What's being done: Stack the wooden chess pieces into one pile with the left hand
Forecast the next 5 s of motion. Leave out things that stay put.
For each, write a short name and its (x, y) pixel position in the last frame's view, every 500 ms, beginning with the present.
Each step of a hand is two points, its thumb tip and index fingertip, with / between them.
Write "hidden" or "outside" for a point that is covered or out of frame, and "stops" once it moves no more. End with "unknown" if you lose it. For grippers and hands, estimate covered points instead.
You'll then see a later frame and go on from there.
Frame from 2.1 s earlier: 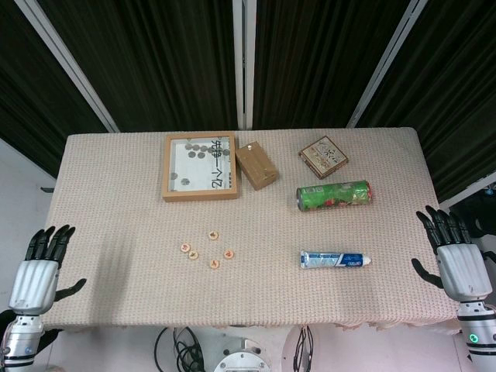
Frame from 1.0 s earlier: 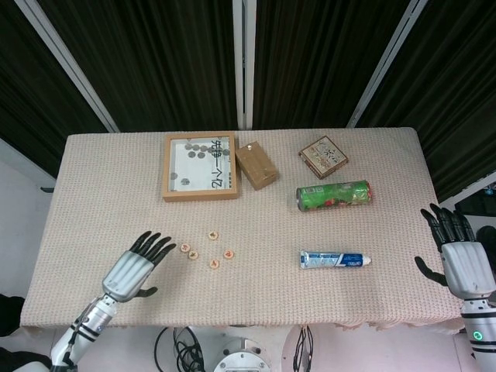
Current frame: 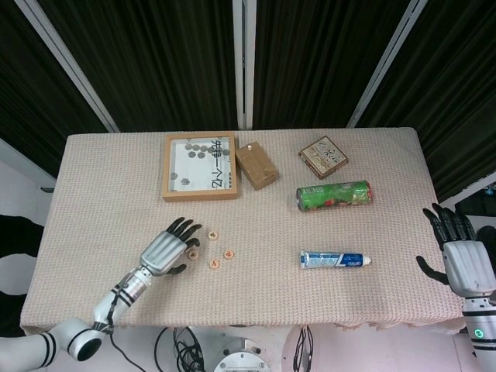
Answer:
round wooden chess piece with dark character: (193, 254) (193, 254) (193, 255) (191, 254) (187, 250) (185, 249) (185, 248) (185, 247) hidden hidden hidden
left robot hand: (185, 266)/(198, 245) (186, 263)/(196, 248) (188, 261)/(196, 249) (188, 259)/(194, 249) (184, 256)/(189, 245) (183, 254)/(188, 243) (183, 253)/(188, 241) (188, 260)/(196, 245) (202, 275)/(213, 258) (210, 275)/(220, 258) (211, 272)/(218, 257)

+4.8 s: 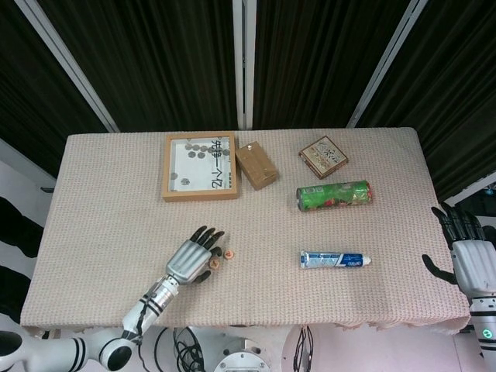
round wooden chess piece with red character: (214, 263) (214, 263) (212, 267) (197, 256) (187, 249) (186, 248) (186, 248) hidden (186, 248) stops
left robot hand: (210, 272)/(219, 256) (212, 271)/(217, 259) (211, 271)/(214, 260) (195, 261)/(199, 250) (185, 254)/(189, 243) (184, 253)/(188, 240) (188, 258)/(197, 239) (208, 266)/(220, 245) (221, 264)/(232, 246) (224, 261)/(231, 247) (225, 261)/(230, 250)

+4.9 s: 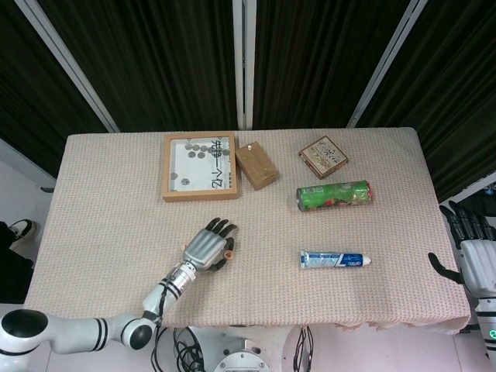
round wooden chess piece with red character: (229, 254) (226, 255) (211, 252) (190, 250) (185, 249) stops
left robot hand: (226, 260)/(230, 250) (224, 261)/(229, 250) (209, 257)/(213, 246) (189, 256)/(192, 244) (183, 256)/(186, 244) (183, 254)/(188, 240) (183, 257)/(191, 230) (191, 258)/(201, 221) (196, 255)/(206, 216) stops

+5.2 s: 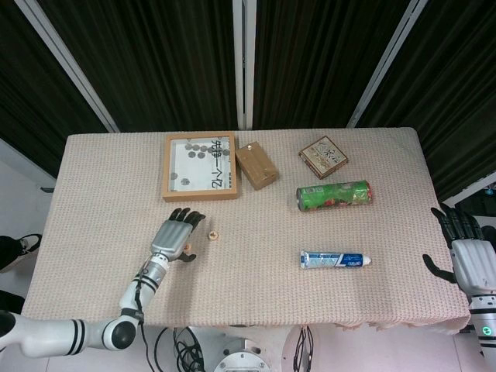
round wooden chess piece with dark character: (213, 235) (213, 235) (213, 235) (213, 235) (213, 236) (212, 235) (191, 243) (183, 247) stops
left robot hand: (195, 256)/(205, 217) (212, 254)/(222, 225) (212, 243)/(219, 224) (212, 240)/(216, 228) (212, 241)/(215, 231) (212, 241)/(215, 230) (192, 249)/(195, 236) (183, 253)/(184, 242) (184, 253)/(185, 241) (183, 251)/(185, 238) (179, 250)/(183, 231)

